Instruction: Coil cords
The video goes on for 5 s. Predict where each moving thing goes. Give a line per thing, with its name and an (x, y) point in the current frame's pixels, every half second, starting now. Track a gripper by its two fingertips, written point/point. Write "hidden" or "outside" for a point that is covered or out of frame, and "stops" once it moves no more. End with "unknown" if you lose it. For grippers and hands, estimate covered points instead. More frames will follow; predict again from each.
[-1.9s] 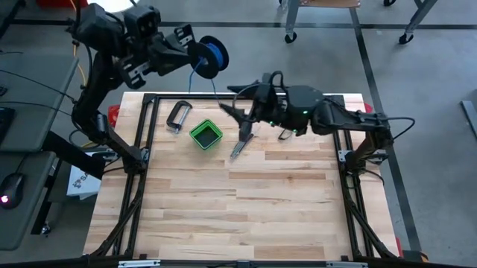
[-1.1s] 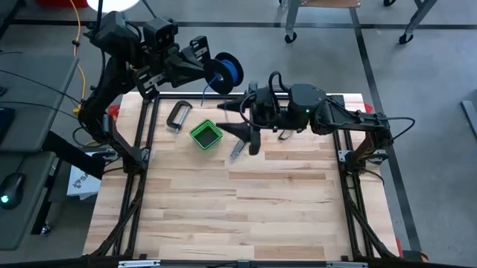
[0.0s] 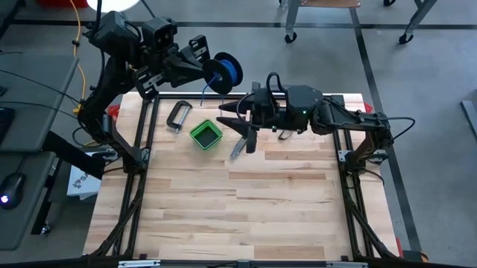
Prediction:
black spool: (223, 73) (223, 71) (225, 69) (225, 64) (224, 55) (220, 67) (220, 80) (235, 99) (238, 118) (255, 130) (241, 104)
blue cord: (224, 82) (223, 86) (222, 88) (227, 83) (224, 88) (232, 100) (239, 112) (245, 120) (251, 128) (250, 137) (241, 111)
robot's left gripper: (208, 73)/(208, 73) (208, 73)/(208, 73) (210, 68)/(210, 68) (210, 67)/(210, 67) (210, 57)/(210, 57) (203, 49)/(203, 49) (207, 78)/(207, 78) (229, 89)/(229, 89) (228, 118)/(228, 118) (243, 122)/(243, 122) (240, 97)/(240, 97)
robot's right gripper: (218, 118)/(220, 108) (218, 124)/(219, 112) (217, 116)/(218, 113) (217, 122)/(219, 111) (219, 123)/(219, 122) (227, 122)/(227, 122) (249, 107)/(249, 107) (252, 106)/(252, 106) (260, 103)/(260, 103) (253, 111)/(253, 111) (237, 115)/(237, 114)

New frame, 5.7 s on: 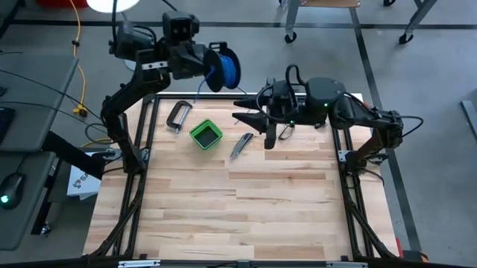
blue cord: (227, 76) (217, 76) (221, 77) (224, 75) (225, 72) (225, 71) (225, 71) (226, 71) (226, 71) (226, 70) (230, 76)
robot's left gripper: (206, 68)/(206, 68) (201, 68)/(201, 68) (202, 67)/(202, 67) (207, 66)/(207, 66) (210, 61)/(210, 61) (210, 62)/(210, 62) (210, 63)/(210, 63) (210, 63)/(210, 63) (210, 63)/(210, 63) (210, 63)/(210, 63) (211, 45)/(211, 45)
robot's right gripper: (234, 113)/(235, 103) (233, 108)/(235, 99) (224, 103)/(228, 94) (221, 109)/(223, 100) (221, 105)/(224, 96) (214, 110)/(217, 102) (211, 109)/(215, 100) (213, 113)/(216, 105) (213, 106)/(217, 98) (214, 105)/(214, 105) (232, 117)/(232, 117)

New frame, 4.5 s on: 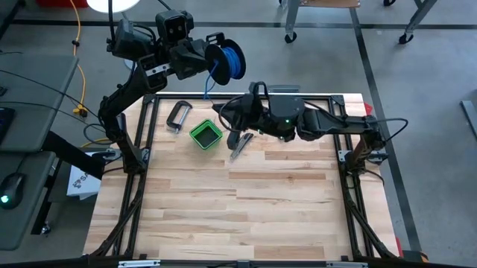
black spool: (226, 61) (218, 62) (210, 63) (202, 63) (228, 90) (255, 117) (254, 101) (246, 75) (243, 62) (244, 62) (243, 67)
blue cord: (226, 70) (230, 76) (234, 83) (238, 89) (247, 104) (256, 119) (252, 104) (244, 81) (242, 70) stops
robot's left gripper: (210, 63)/(210, 63) (212, 43)/(212, 43) (206, 27)/(206, 27) (193, 61)/(193, 61) (216, 99)/(216, 99) (247, 117)/(247, 117) (253, 93)/(253, 93) (236, 65)/(236, 65) (226, 64)/(226, 64) (228, 58)/(228, 58) (228, 65)/(228, 65)
robot's right gripper: (214, 106)/(214, 105) (234, 118)/(234, 118) (249, 120)/(249, 120) (270, 106)/(270, 106) (270, 95)/(270, 95) (261, 101)/(261, 101) (241, 117)/(241, 117) (242, 111)/(242, 110) (238, 110)/(241, 99) (225, 107)/(229, 96) (219, 104)/(224, 93)

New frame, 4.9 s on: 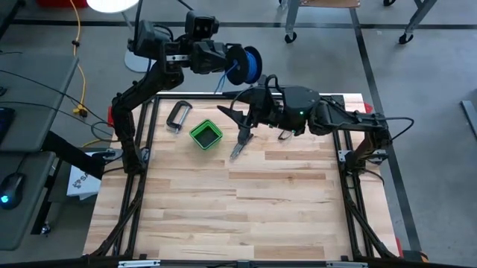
black spool: (243, 65) (244, 70) (233, 58) (219, 48) (226, 80) (240, 113) (252, 116) (257, 102) (254, 89) (252, 81) (250, 71)
blue cord: (244, 69) (246, 75) (236, 66) (227, 64) (235, 87) (246, 108) (256, 112) (260, 103) (256, 95) (252, 94) (252, 80)
robot's left gripper: (228, 63)/(228, 63) (228, 69)/(228, 69) (210, 51)/(209, 51) (208, 42)/(208, 42) (215, 77)/(215, 77) (229, 109)/(229, 109) (244, 118)/(244, 118) (242, 98)/(242, 98) (240, 89)/(239, 89) (237, 80)/(237, 80) (233, 71)/(233, 71)
robot's right gripper: (219, 105)/(223, 94) (218, 107)/(222, 97) (225, 105)/(225, 105) (246, 104)/(246, 104) (256, 96)/(256, 96) (255, 98)/(255, 98) (254, 98)/(254, 97) (238, 108)/(240, 98) (237, 108)/(239, 99) (237, 120)/(237, 111) (240, 130)/(238, 122)

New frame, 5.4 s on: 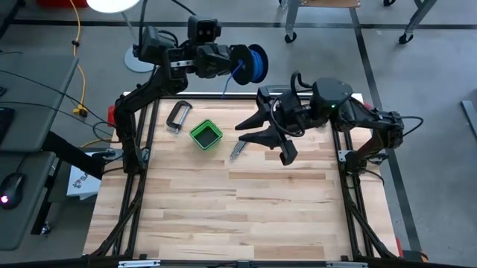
black spool: (249, 64) (241, 60) (234, 55) (233, 54) (233, 53) (233, 54) (234, 53) (234, 52) (234, 51) (234, 52) (234, 38)
blue cord: (253, 69) (245, 67) (236, 66) (237, 60) (237, 59) (236, 60) (237, 59) (238, 58) (237, 58) (237, 58) (237, 53)
robot's left gripper: (234, 64)/(234, 64) (217, 57)/(216, 57) (217, 59)/(216, 59) (218, 58)/(218, 58) (218, 57)/(218, 57) (218, 58)/(218, 58) (218, 56)/(218, 56) (218, 56)/(218, 56) (218, 56)/(218, 56) (218, 57)/(218, 57) (223, 41)/(223, 41)
robot's right gripper: (239, 135)/(236, 127) (240, 117)/(240, 108) (233, 98)/(235, 90) (230, 94)/(234, 86) (230, 95)/(233, 88) (231, 93)/(235, 85) (232, 94)/(235, 86) (235, 94)/(239, 87) (235, 93)/(239, 86) (237, 91)/(238, 89) (240, 102)/(240, 102)

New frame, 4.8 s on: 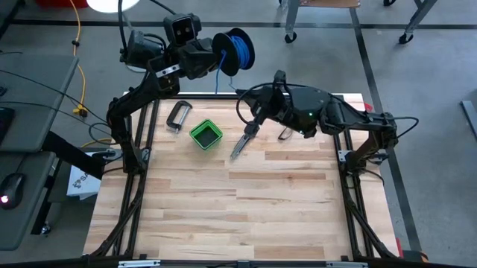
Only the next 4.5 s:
black spool: (233, 52) (236, 16) (236, 64) (232, 80) (232, 86) (236, 88) (237, 99) (245, 123) (252, 107) (258, 92)
blue cord: (237, 58) (238, 46) (242, 81) (242, 94) (243, 98) (249, 94) (254, 95) (258, 114) (260, 103) (263, 92)
robot's left gripper: (218, 57)/(218, 57) (223, 21)/(223, 21) (222, 60)/(222, 60) (222, 73)/(222, 73) (220, 89)/(220, 89) (226, 85)/(226, 85) (221, 97)/(221, 97) (236, 125)/(236, 125) (248, 118)/(248, 118) (243, 94)/(243, 94)
robot's right gripper: (238, 92)/(238, 91) (259, 112)/(259, 112) (281, 102)/(281, 102) (281, 97)/(281, 97) (286, 92)/(286, 92) (292, 87)/(292, 87) (305, 79)/(305, 79) (291, 74)/(291, 74) (260, 87)/(260, 87) (246, 98)/(246, 98)

